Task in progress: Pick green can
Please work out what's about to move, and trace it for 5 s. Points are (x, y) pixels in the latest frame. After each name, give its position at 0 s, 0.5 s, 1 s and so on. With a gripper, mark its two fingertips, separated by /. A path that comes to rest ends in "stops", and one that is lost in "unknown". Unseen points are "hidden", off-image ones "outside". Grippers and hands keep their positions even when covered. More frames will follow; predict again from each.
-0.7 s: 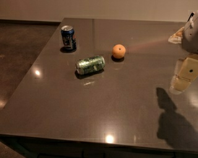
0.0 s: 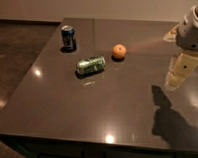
green can: (90, 65) (90, 65) (90, 65) (90, 65) (90, 65) (90, 65) (90, 65) (90, 65) (91, 64) (92, 55) (93, 48)
robot gripper: (170, 88)/(165, 39) (148, 78)/(143, 34) (127, 68)/(121, 30) (115, 69)/(105, 34) (107, 72)/(96, 40) (102, 75)/(91, 47) (97, 78)/(85, 53) (94, 75)/(90, 59) (94, 71)/(90, 57) (96, 63)/(90, 48) (97, 57)/(91, 41)

